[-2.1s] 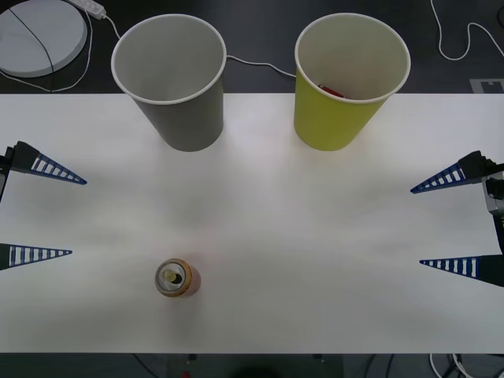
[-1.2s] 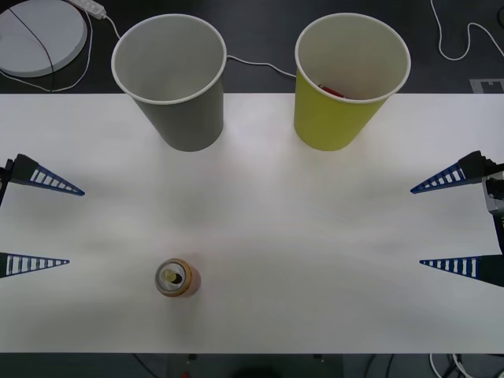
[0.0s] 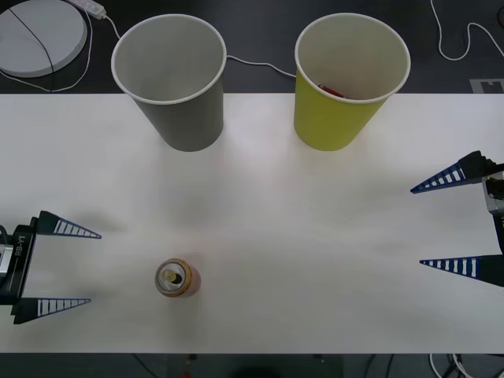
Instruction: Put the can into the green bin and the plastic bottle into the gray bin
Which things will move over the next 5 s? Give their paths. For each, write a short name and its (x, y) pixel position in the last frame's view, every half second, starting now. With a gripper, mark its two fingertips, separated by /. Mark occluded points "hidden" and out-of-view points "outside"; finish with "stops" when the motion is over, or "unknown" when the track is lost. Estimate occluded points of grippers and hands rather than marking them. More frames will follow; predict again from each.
orange and red soda can: (178, 278) (178, 278) (178, 278) (178, 278) (178, 278) (178, 278) (176, 276) (169, 271) (154, 258) (125, 236) (96, 214)
robot's left gripper: (89, 299)/(100, 240) (110, 312)/(119, 254) (133, 311)/(138, 255) (158, 312)/(159, 257) (178, 307)/(175, 254) (195, 302)/(190, 250) (198, 292)/(194, 259) (195, 280)/(194, 267) (171, 271)/(170, 259) (133, 253)/(134, 241) (107, 229)/(108, 217)

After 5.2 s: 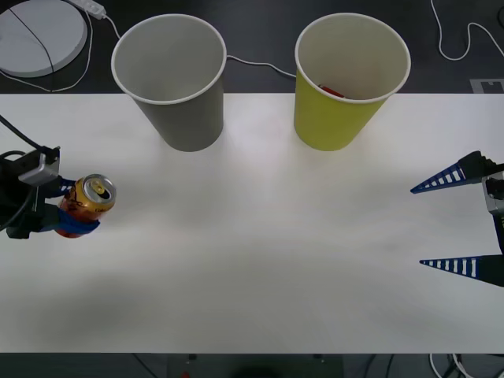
orange and red soda can: (84, 206) (97, 183) (123, 140) (167, 83) (234, 28) (304, 4) (353, 3) (370, 8) (357, 52) (341, 95) hidden
robot's left gripper: (101, 218)/(101, 206) (115, 201)/(115, 188) (137, 163)/(136, 150) (178, 107)/(176, 96) (243, 48)/(238, 37) (320, 18)/(311, 8) (370, 15)/(359, 6) (385, 17)/(375, 9) (396, 19)/outside (408, 29)/outside (364, 18)/outside

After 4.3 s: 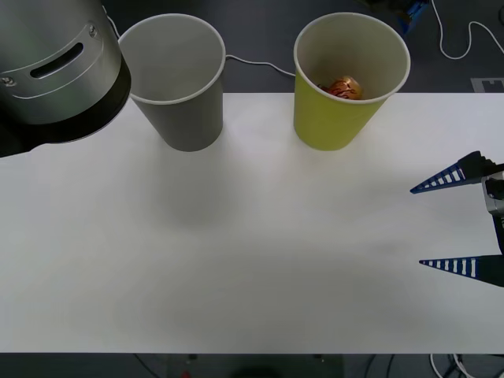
robot's left gripper: (406, 27)/outside (388, 26)/outside (317, 16)/outside (211, 29)/outside (124, 80)/(127, 27) (77, 130)/(81, 67) (55, 171)/(65, 106) (52, 212)/(63, 147) (51, 232)/(65, 169) (59, 235)/(71, 173) (59, 237)/(72, 176)

